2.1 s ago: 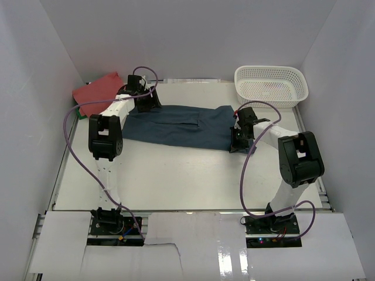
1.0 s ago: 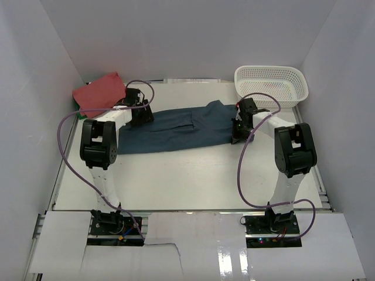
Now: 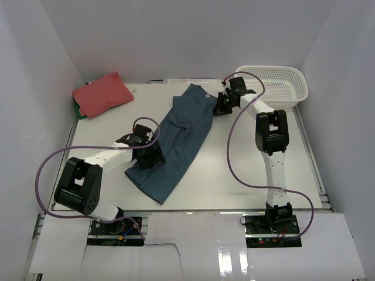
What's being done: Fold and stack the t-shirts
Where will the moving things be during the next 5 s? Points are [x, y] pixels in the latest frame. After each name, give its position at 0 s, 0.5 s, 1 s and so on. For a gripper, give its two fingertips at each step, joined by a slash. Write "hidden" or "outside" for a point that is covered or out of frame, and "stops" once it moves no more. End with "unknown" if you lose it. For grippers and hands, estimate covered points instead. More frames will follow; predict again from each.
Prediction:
blue t-shirt: [177, 143] [178, 150] stops
robot's left gripper: [153, 167]/[165, 161] [167, 186]/[180, 181] [171, 184]/[184, 178] [154, 140]/[168, 134] [164, 121]/[176, 115] [166, 121]/[178, 116] [166, 123]/[178, 118] [158, 123]/[171, 118] [150, 168]/[163, 163] [149, 170]/[162, 165] [152, 168]/[163, 163]
robot's right gripper: [212, 115]/[212, 115] [199, 109]/[199, 109] [197, 107]/[197, 108] [200, 88]/[200, 88] [189, 103]/[189, 103] [192, 113]/[192, 113] [192, 110]/[192, 110] [197, 123]/[200, 123] [209, 166]/[216, 167] [202, 167]/[208, 168] [200, 168]/[200, 168]

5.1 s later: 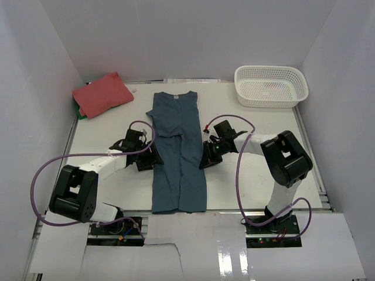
blue t-shirt: [178, 153] [178, 153] [178, 153] [178, 152] [179, 152] [180, 144] [181, 136] [180, 138] stops
robot's left gripper: [153, 168]/[163, 163] [156, 172]/[159, 170] [158, 171]/[158, 171] [158, 171]/[158, 171] [162, 167]/[162, 167] [168, 159]/[168, 159] [171, 148]/[171, 148] [163, 157]/[163, 157] [160, 164]/[165, 160] [156, 180]/[163, 175] [165, 192]/[172, 187]
robot's right gripper: [200, 168]/[200, 168] [200, 168]/[200, 168] [200, 168]/[200, 168] [201, 167]/[201, 167] [201, 167]/[201, 167] [200, 158]/[200, 158] [203, 149]/[203, 149] [204, 148]/[204, 148] [201, 146]/[205, 147] [208, 154]/[213, 155] [216, 176]/[221, 176]

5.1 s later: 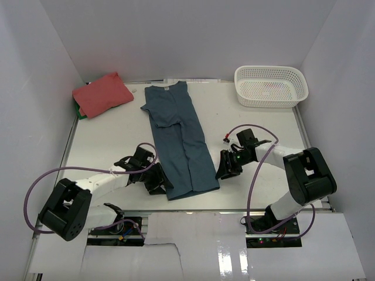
robot's left gripper: [165, 192]/[173, 187] [168, 197]/[176, 191] [168, 203]/[174, 198] [169, 203]/[175, 197] [166, 198]/[171, 194] [169, 194]/[169, 194] [171, 193]/[171, 193] [168, 186]/[168, 186] [165, 182]/[165, 182] [161, 175]/[161, 175] [157, 175]/[157, 175]
robot's right gripper: [216, 177]/[221, 178] [214, 183]/[218, 183] [217, 186]/[217, 186] [217, 186]/[217, 186] [217, 186]/[217, 186] [217, 186]/[217, 186] [218, 188]/[218, 188] [220, 190]/[220, 190] [220, 192]/[220, 192] [215, 195]/[215, 195] [209, 195]/[209, 195]

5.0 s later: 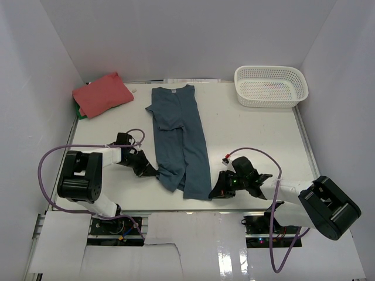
blue t-shirt: [180, 141] [179, 141] [179, 143] [179, 143] [178, 136] [178, 131] [177, 128] [177, 125] stops
robot's left gripper: [158, 174]/[158, 174] [157, 182]/[157, 182] [160, 193]/[160, 193] [159, 191]/[159, 191] [161, 172]/[161, 172] [154, 161]/[154, 161] [154, 151]/[154, 151] [154, 137]/[154, 137] [152, 129]/[152, 129] [152, 125]/[152, 125] [153, 123]/[153, 123]
robot's right gripper: [209, 196]/[209, 196] [207, 191]/[207, 191] [209, 194]/[209, 194] [207, 189]/[207, 189] [205, 172]/[205, 172] [204, 155]/[204, 155] [202, 145]/[202, 145] [201, 134]/[201, 134] [199, 125]/[199, 125] [197, 120]/[197, 120] [196, 118]/[196, 118]

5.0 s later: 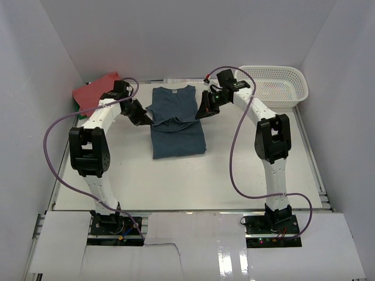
blue t-shirt: [176, 122] [177, 122] [177, 122] [176, 121] [176, 121] [176, 121] [176, 121] [176, 121] [178, 123] [181, 127] [184, 130]
robot's left gripper: [153, 123]/[153, 123] [154, 126]/[154, 126] [154, 128]/[154, 128] [148, 118]/[155, 110] [139, 113]/[147, 105] [140, 143]/[149, 135] [148, 146]/[158, 139] [150, 144]/[160, 137] [152, 140]/[161, 134] [155, 139]/[164, 133] [147, 126]/[157, 122]
robot's right gripper: [196, 118]/[196, 118] [196, 119]/[196, 119] [195, 115]/[196, 115] [194, 114]/[197, 116] [195, 114]/[201, 116] [198, 124]/[206, 126] [198, 128]/[204, 130] [198, 131]/[199, 131] [199, 134]/[199, 134] [202, 141]/[202, 141] [202, 141]/[202, 141]

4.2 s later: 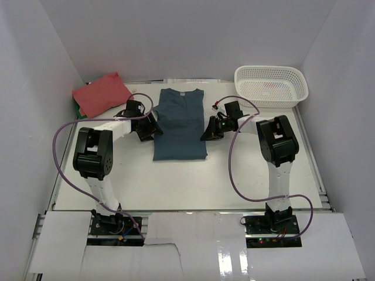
blue t-shirt: [180, 125] [182, 129] [185, 132] [187, 136] stops
robot's left gripper: [154, 138]/[163, 133] [151, 143]/[160, 138] [153, 135]/[162, 131] [165, 152]/[172, 148] [180, 161]/[184, 158] [182, 167]/[182, 167] stops
robot's right gripper: [201, 139]/[201, 139] [202, 141]/[202, 141] [203, 143]/[203, 143] [207, 153]/[207, 153] [208, 155]/[208, 155] [208, 155]/[208, 155] [211, 148]/[213, 148] [192, 151]/[192, 151] [182, 149]/[182, 149] [177, 141]/[177, 141] [174, 117]/[174, 117]

